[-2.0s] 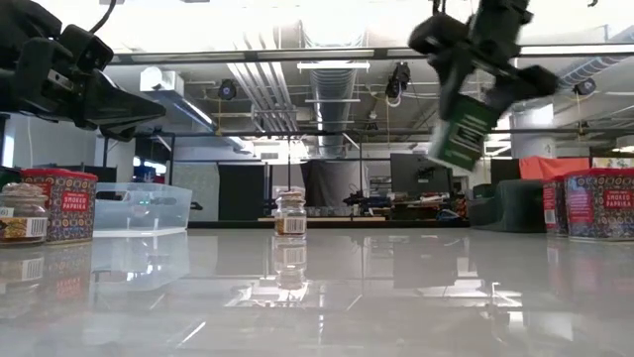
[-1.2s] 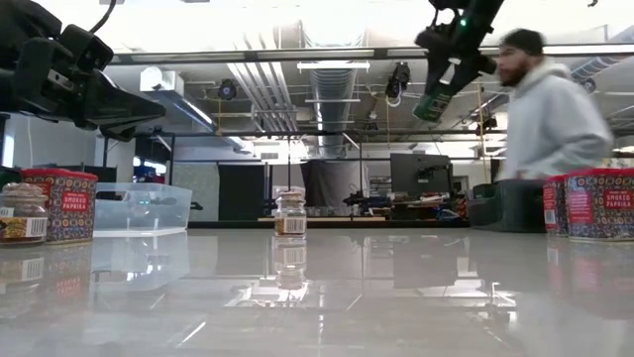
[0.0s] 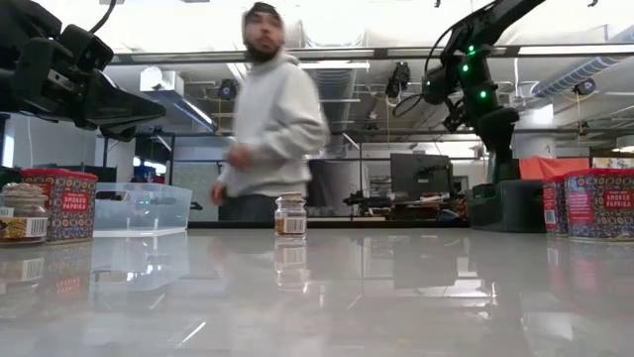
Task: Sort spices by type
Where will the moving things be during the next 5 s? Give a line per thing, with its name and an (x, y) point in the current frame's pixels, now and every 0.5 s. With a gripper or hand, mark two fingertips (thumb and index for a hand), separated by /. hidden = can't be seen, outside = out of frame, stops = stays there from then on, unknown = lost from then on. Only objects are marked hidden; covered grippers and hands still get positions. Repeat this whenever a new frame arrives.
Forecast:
green black pepper tin: (503, 178) (505, 183) (505, 184) (505, 184) (506, 184) (506, 184) (506, 184) (506, 186) (505, 187) (504, 195) (503, 202)
hand on the right: (230, 150)/(228, 159) (96, 132)/(92, 140) outside outside outside outside outside outside outside outside outside
robot's right gripper: (504, 161)/(497, 158) (513, 179)/(503, 175) (508, 186)/(500, 182) (505, 187)/(494, 183) (503, 186)/(496, 183) (488, 172)/(495, 166) (497, 173)/(502, 170) (505, 176)/(506, 176) (508, 181)/(508, 181) (509, 189)/(509, 189) (509, 174)/(509, 174)

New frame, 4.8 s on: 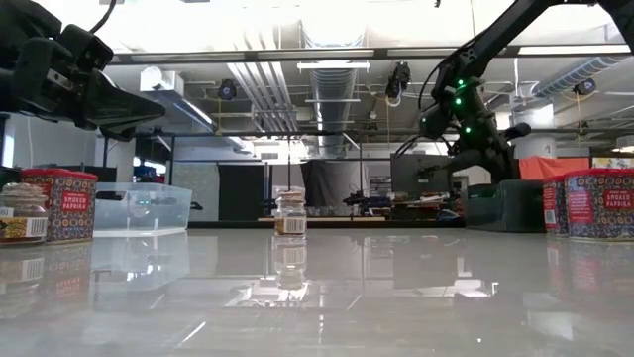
robot's left gripper: (162, 111)/(162, 111) (162, 111)/(162, 111) (162, 111)/(162, 111) (162, 111)/(162, 111) (162, 111)/(162, 111) (166, 91)/(166, 91) (170, 88)/(170, 88) (162, 13)/(161, 10) (148, 38)/(140, 18) (119, 75)/(115, 50) (117, 100)/(112, 80)
robot's right gripper: (511, 184)/(511, 184) (482, 153)/(482, 153) (386, 134)/(386, 134) (321, 107)/(322, 107) (258, 142)/(259, 142) (256, 105)/(256, 105) (288, 114)/(288, 114) (267, 73)/(276, 75) (229, 44)/(240, 50) (220, 59)/(225, 61) (250, 65)/(246, 66)

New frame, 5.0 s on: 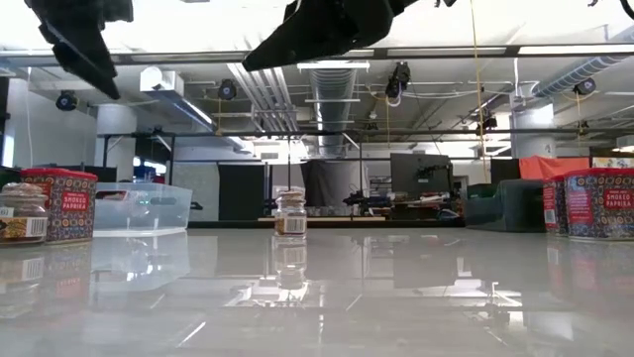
green black pepper tin: (6, 204) (6, 204) (6, 204) (6, 204) (6, 204) (6, 204) (6, 204) (5, 168) (57, 122) (146, 103) (174, 143)
robot's left gripper: (117, 100)/(112, 80) (78, 126)/(58, 105) (43, 156)/(4, 148) (30, 162)/outside (32, 169)/outside (22, 182)/outside (15, 192)/outside (6, 182)/outside (38, 101)/(9, 74) (179, 114)/(162, 95) (197, 159)/(176, 158)
robot's right gripper: (250, 65)/(246, 66) (228, 78)/(228, 74) (225, 81)/(230, 79) (224, 79)/(228, 79) (237, 91)/(233, 96) (253, 120)/(245, 121) (260, 131)/(251, 130) (265, 138)/(255, 137) (276, 157)/(267, 154) (353, 169)/(346, 149) (380, 139)/(372, 131)

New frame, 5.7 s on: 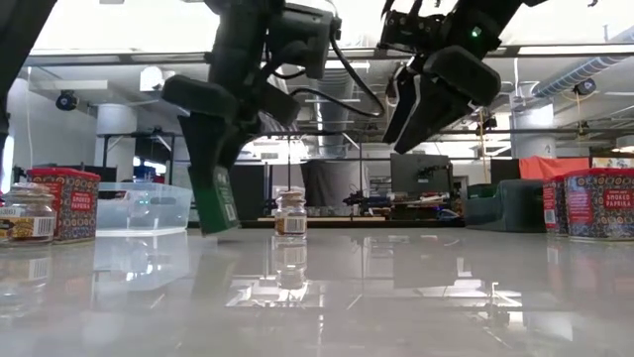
green black pepper tin: (214, 199) (228, 206) (233, 207) (238, 207) (246, 207) (254, 207) (253, 207) (284, 207) (296, 207) (307, 207) (319, 206)
small glass spice jar: (290, 215) (290, 215) (290, 215) (290, 215) (290, 215) (290, 215) (290, 215) (290, 215) (298, 215) (305, 215) (312, 215)
robot's left gripper: (219, 186)/(203, 188) (233, 190)/(218, 191) (224, 144)/(210, 137) (198, 180)/(198, 178) (234, 210)/(233, 219) (269, 218)/(268, 233) (219, 205)/(209, 219) (253, 198)/(259, 209) (286, 194)/(300, 204) (254, 201)/(268, 209) (280, 206)/(299, 207)
robot's right gripper: (397, 152)/(386, 143) (394, 149)/(384, 140) (395, 149)/(384, 140) (392, 147)/(380, 140) (373, 133)/(366, 130) (374, 127)/(359, 127) (374, 127)/(359, 127) (375, 128)/(359, 126) (371, 127)/(354, 123) (369, 133)/(354, 128) (367, 136)/(354, 132)

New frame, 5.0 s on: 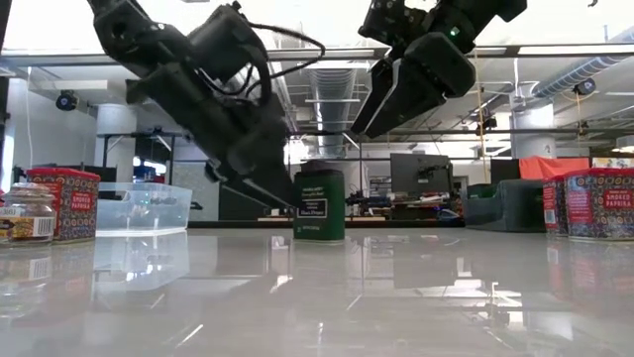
green black pepper tin: (319, 206) (325, 206) (331, 206) (331, 206) (330, 204) (336, 190) (386, 180) (466, 190) (501, 200) (507, 205) (511, 205)
robot's left gripper: (280, 206)/(299, 207) (298, 195)/(317, 200) (289, 194)/(307, 198) (274, 204)/(290, 206) (273, 205)/(290, 207) (273, 214)/(287, 215) (276, 217)/(287, 217) (278, 215)/(290, 214) (292, 201)/(305, 199) (295, 194)/(309, 191) (296, 194)/(308, 192)
robot's right gripper: (367, 136)/(354, 132) (344, 125)/(333, 125) (333, 174)/(333, 170) (326, 192)/(330, 187) (324, 192)/(329, 189) (322, 157)/(323, 155) (385, 172)/(377, 171) (472, 170)/(458, 170) (503, 188)/(488, 186) (505, 195)/(489, 193) (509, 181)/(491, 181)

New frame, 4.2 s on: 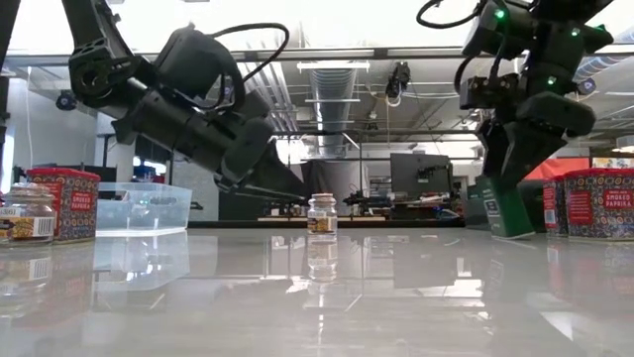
green black pepper tin: (504, 204) (508, 205) (512, 205) (514, 205) (514, 205) (514, 205) (514, 205) (507, 191) (489, 156) (490, 149) (501, 162)
robot's left gripper: (295, 196)/(308, 193) (296, 194)/(309, 191) (296, 193)/(308, 192) (295, 194)/(308, 193) (294, 197)/(306, 196) (294, 197)/(306, 196) (293, 199)/(305, 198) (292, 200)/(304, 200) (290, 203)/(302, 203) (287, 207)/(299, 209) (287, 208)/(298, 210)
robot's right gripper: (502, 194)/(486, 191) (511, 197)/(493, 195) (511, 176)/(491, 177) (483, 159)/(466, 163) (511, 166)/(491, 169) (525, 179)/(501, 181) (523, 198)/(496, 197) (520, 202)/(499, 203) (511, 162)/(488, 163) (487, 122)/(466, 116) (519, 140)/(499, 134)

